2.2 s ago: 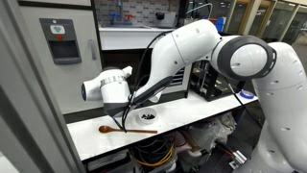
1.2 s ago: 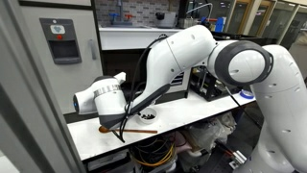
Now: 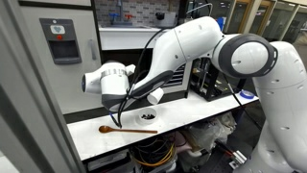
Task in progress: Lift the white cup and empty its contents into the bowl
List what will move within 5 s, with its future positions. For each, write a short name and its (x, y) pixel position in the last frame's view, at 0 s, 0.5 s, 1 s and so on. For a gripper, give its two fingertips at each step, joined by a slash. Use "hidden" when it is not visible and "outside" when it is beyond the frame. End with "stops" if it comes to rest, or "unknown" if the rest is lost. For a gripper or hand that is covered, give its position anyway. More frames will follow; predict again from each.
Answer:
white cup: (155, 96) (156, 95) (155, 96) (156, 97) (157, 96) (159, 95) (161, 95) (162, 95) (163, 95) (165, 95) (166, 95)
gripper: (150, 90)/(151, 90) (152, 88)/(153, 88) (152, 88)/(153, 88) (155, 88)/(157, 89) (159, 87)/(160, 88) (164, 87)/(165, 88) (167, 88)/(168, 89) (168, 88)/(169, 89) (170, 88)/(171, 89) (171, 89)/(172, 90) (173, 89)/(173, 90)

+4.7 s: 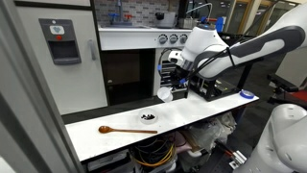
white cup: (166, 95) (167, 95) (171, 93) (174, 91) (173, 94) (172, 98) (172, 101) (173, 105) (173, 108) (173, 110) (173, 111)
gripper: (172, 89)/(173, 90) (174, 89)/(175, 91) (179, 91)/(180, 92) (182, 87)/(182, 88) (180, 90)/(181, 92) (179, 95)/(180, 96) (179, 99)/(180, 100) (180, 103)/(181, 104) (180, 105)/(180, 106) (181, 107)/(181, 108) (180, 108)/(181, 109)

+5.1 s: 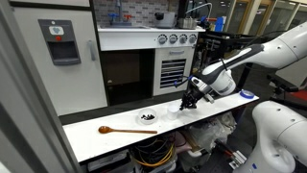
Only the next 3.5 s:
gripper: (180, 108)/(181, 109) (180, 109)/(180, 110) (179, 106)/(183, 112) (176, 101)/(182, 110) (175, 93)/(182, 102) (174, 82)/(181, 91) (172, 73)/(175, 82) (172, 68)/(170, 76)

